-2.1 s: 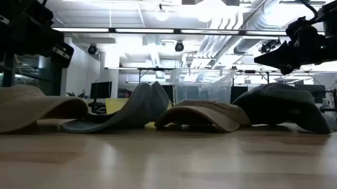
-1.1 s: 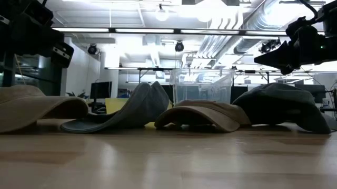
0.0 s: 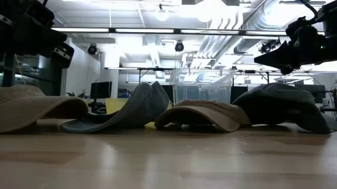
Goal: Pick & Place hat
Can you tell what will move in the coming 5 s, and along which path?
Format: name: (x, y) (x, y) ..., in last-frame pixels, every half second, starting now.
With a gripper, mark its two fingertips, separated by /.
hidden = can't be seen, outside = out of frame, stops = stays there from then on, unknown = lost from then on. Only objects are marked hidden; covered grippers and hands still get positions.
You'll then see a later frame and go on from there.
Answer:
robot's left gripper: (59, 30)/(59, 30) (57, 29)/(57, 29) (70, 36)/(70, 36) (93, 23)/(92, 19) (87, 23)/(82, 10) (57, 35)/(46, 19) (43, 55)/(22, 43) (48, 71)/(15, 56) (30, 83)/outside (35, 95)/outside (38, 95)/(4, 87)

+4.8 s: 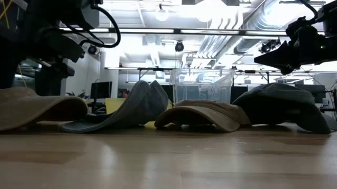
tan baseball cap: (32, 108) (38, 110) (39, 113) (38, 113) (33, 113) (35, 101) (37, 94) (39, 84) (45, 67) (47, 62) (52, 56)
robot's left gripper: (36, 95)/outside (45, 98)/(18, 91) (44, 106)/(19, 103) (36, 106)/(26, 105) (14, 103)/(14, 103) (22, 88)/(22, 88) (27, 79)/(27, 79) (37, 70)/(37, 70) (50, 54)/(50, 54) (50, 51)/(50, 51) (52, 47)/(52, 47)
robot's right gripper: (255, 61)/(255, 61) (255, 61)/(255, 61) (255, 60)/(255, 60) (255, 60)/(255, 60) (255, 60)/(255, 60) (255, 60)/(255, 60) (254, 59)/(254, 59) (254, 57)/(254, 57) (255, 44)/(255, 45) (236, 23)/(232, 26) (205, 40)/(194, 32)

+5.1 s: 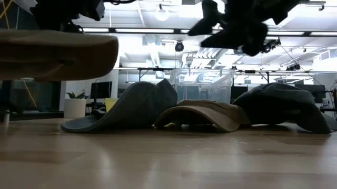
tan baseball cap: (53, 55) (79, 27) (76, 26) (81, 25) (86, 22) (89, 22) (90, 23) (92, 28) (102, 36) (121, 25) (148, 27)
robot's left gripper: (55, 46)/(55, 46) (91, 21)/(91, 21) (89, 18)/(89, 18) (93, 16)/(93, 16) (99, 12)/(99, 12) (100, 12)/(100, 12) (102, 16)/(102, 16) (104, 21)/(100, 10) (109, 8)/outside outside outside
robot's right gripper: (196, 43)/(185, 32) (153, 36)/(146, 23) (149, 36)/(147, 23) (147, 27)/(142, 14) (144, 17)/(140, 6) (141, 8)/(140, 5) (142, 12)/(142, 12) (144, 18)/(144, 17) (149, 28)/(149, 28) (158, 20)/(158, 20) (178, 24)/(178, 24)

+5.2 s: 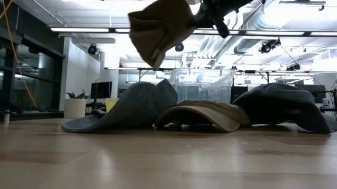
tan baseball cap: (160, 29) (176, 26) (184, 34) (192, 42) (198, 51) (199, 62) (204, 69) (205, 73) (202, 81) (196, 89) (194, 93)
clear plastic bin: (202, 90) (202, 90) (202, 90) (202, 90) (202, 90) (202, 90) (205, 90) (206, 90) (203, 90) (197, 90) (195, 90)
robot's right gripper: (186, 25)/(186, 25) (199, 19)/(199, 20) (207, 17)/(208, 17) (210, 29)/(210, 29) (216, 31)/(216, 31) (213, 46)/(213, 46) (216, 53)/(216, 53) (217, 54)/(217, 54) (210, 67)/(210, 67) (204, 76)/(204, 76) (197, 78)/(198, 79)

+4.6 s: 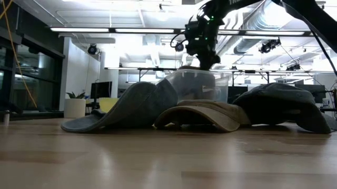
tan baseball cap: (195, 90) (194, 94) (194, 98) stops
robot's left gripper: outside outside outside outside outside outside outside (82, 15)/(84, 13) (72, 18)/(65, 11) (65, 13)/(57, 3) (60, 14)/(53, 2)
robot's right gripper: (201, 77)/(201, 77) (197, 78)/(198, 79) (195, 77)/(197, 78) (195, 62)/(198, 64) (196, 50)/(198, 53) (193, 40)/(193, 44) (194, 30)/(194, 34) (198, 13)/(197, 17) (206, 11)/(205, 17) (193, 64)/(192, 62) (185, 102)/(187, 92)

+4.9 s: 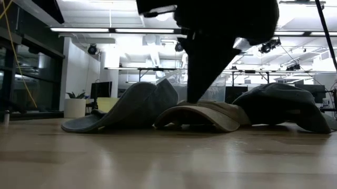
grey-blue denim cap: (132, 108) (132, 108) (132, 108) (132, 108) (133, 109) (134, 110) (134, 111) (133, 109) (124, 105) (106, 103) (91, 98)
brown baseball cap: (203, 115) (203, 115) (203, 115) (203, 115) (202, 115) (202, 115) (204, 115) (206, 114) (201, 107) (196, 95) (195, 81)
robot's left gripper: (61, 14)/(54, 2) (64, 12)/outside (69, 11)/(65, 0) (67, 22)/(63, 14) (66, 25)/(62, 19) (66, 25)/(63, 19) (66, 25)/(63, 19) (67, 25)/(63, 18) (67, 24)/(63, 18) (64, 23)/(59, 18) (65, 11)/(62, 6)
robot's right gripper: (191, 103)/(191, 95) (176, 94)/(183, 82) (172, 102)/(179, 87) (184, 118)/(190, 100) (181, 113)/(189, 97) (178, 124)/(186, 107) (183, 127)/(190, 111) (187, 120)/(189, 116) (183, 105)/(183, 104) (179, 83)/(179, 82) (184, 43)/(185, 43)

